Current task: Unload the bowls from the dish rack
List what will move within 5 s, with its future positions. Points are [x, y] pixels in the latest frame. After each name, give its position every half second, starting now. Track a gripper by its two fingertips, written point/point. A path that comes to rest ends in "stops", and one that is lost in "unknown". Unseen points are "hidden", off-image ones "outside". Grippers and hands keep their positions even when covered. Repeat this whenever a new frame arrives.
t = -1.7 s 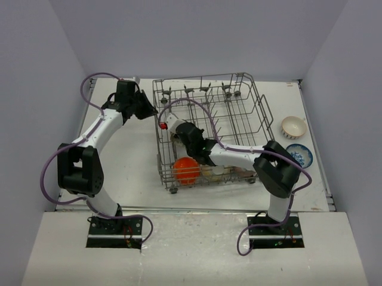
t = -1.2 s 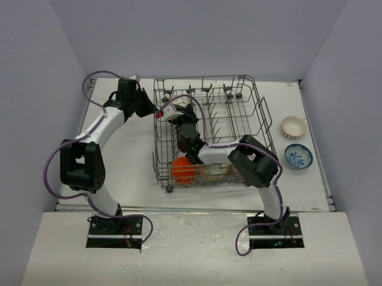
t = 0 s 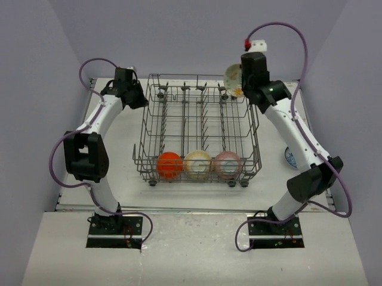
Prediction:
floral bowl: [237, 80] [261, 95] [270, 96] [273, 98] [275, 103] [277, 108] stops
robot's right gripper: [251, 80]/[252, 80] [276, 106]/[277, 106] [277, 100]/[277, 100] [277, 106]/[277, 107] [283, 111]/[283, 111] [284, 116]/[285, 116] [282, 113]/[287, 117] [283, 108]/[291, 114] [264, 99]/[273, 104] [242, 75]/[256, 77] [214, 106]/[226, 107]

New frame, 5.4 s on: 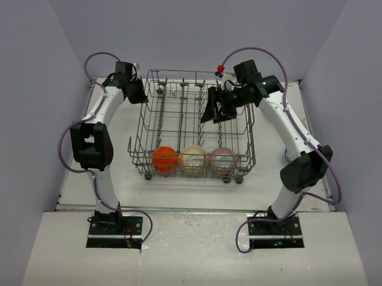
yellow patterned bowl: [193, 160] [193, 159] [193, 159] [193, 159] [193, 159] [192, 159] [192, 158] [188, 147] [205, 106] [258, 87] [284, 97]
robot's right gripper: [202, 121]/[213, 121] [188, 141]/[199, 141] [184, 143]/[194, 144] [184, 143]/[194, 144] [188, 146]/[196, 146] [189, 150]/[195, 149] [188, 159]/[190, 159] [185, 158]/[185, 158] [185, 98]/[186, 97] [249, 78]/[249, 78] [286, 96]/[286, 96]

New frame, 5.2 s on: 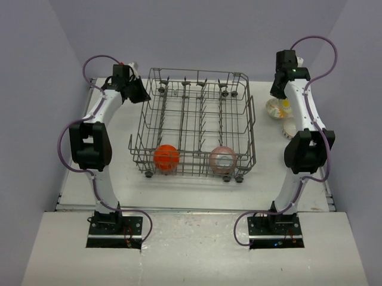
yellow patterned bowl: [288, 101] [280, 105] [279, 107] [279, 108] [279, 108] hidden [279, 108] stops
robot's right gripper: [280, 97]/[280, 97] [271, 101]/[272, 101] [272, 105]/[273, 105] [269, 106]/[272, 106] [262, 88]/[275, 90] [186, 94]/[197, 92] [166, 133]/[173, 134] [159, 144]/[166, 145] [160, 144]/[167, 145] [161, 145]/[169, 144] [164, 146]/[171, 144]

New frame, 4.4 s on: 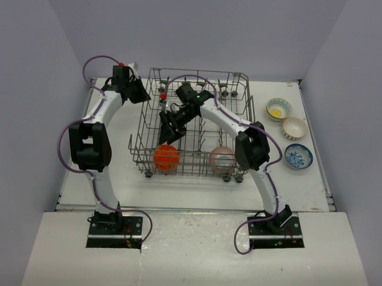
orange bowl: [166, 157] [170, 158] [175, 160] [180, 161] [180, 161] [176, 160] [174, 159] [174, 159] [172, 159] [169, 159] [168, 158]
robot's right gripper: [160, 145]/[168, 145] [164, 146]/[172, 144] [166, 151]/[172, 147] [163, 156]/[174, 148] [177, 145]/[191, 139] [179, 161]/[189, 158] [176, 154]/[185, 150] [177, 153]/[187, 150] [175, 155]/[184, 153] [174, 157]/[183, 156] [172, 157]/[183, 156]

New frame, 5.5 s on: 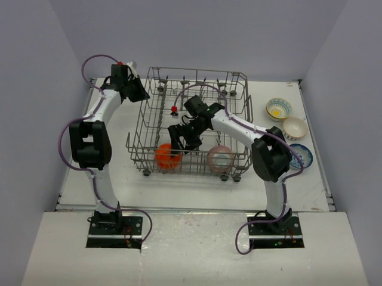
orange bowl: [168, 156] [168, 156] [168, 156] [166, 156] [162, 156] [160, 156] [157, 157] [153, 157] [154, 158] [150, 157] [147, 157]
robot's right gripper: [173, 156]/[185, 153] [168, 134]/[182, 128] [163, 138]/[175, 133] [160, 146]/[170, 141] [162, 148]/[170, 143] [159, 158]/[167, 151] [158, 157]/[163, 152] [157, 166]/[161, 164] [157, 167]/[163, 164] [151, 161]/[155, 159] [146, 159]/[146, 159]

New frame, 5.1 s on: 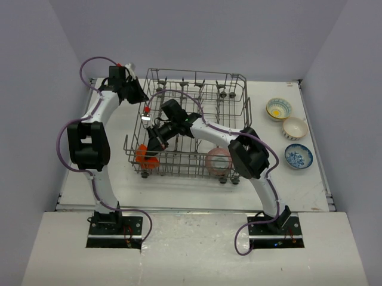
orange bowl: [147, 157] [155, 136] [175, 92] [244, 85] [292, 117] [301, 148] [298, 152] [297, 153] stops
robot's right gripper: [146, 159]/[146, 159] [140, 133]/[140, 133] [163, 88]/[163, 88] [227, 82]/[228, 82] [281, 110]/[282, 110] [291, 145]/[292, 145] [289, 150]/[289, 150] [286, 151]/[287, 151] [286, 151]/[292, 153] [275, 104]/[289, 108] [217, 111]/[231, 111]

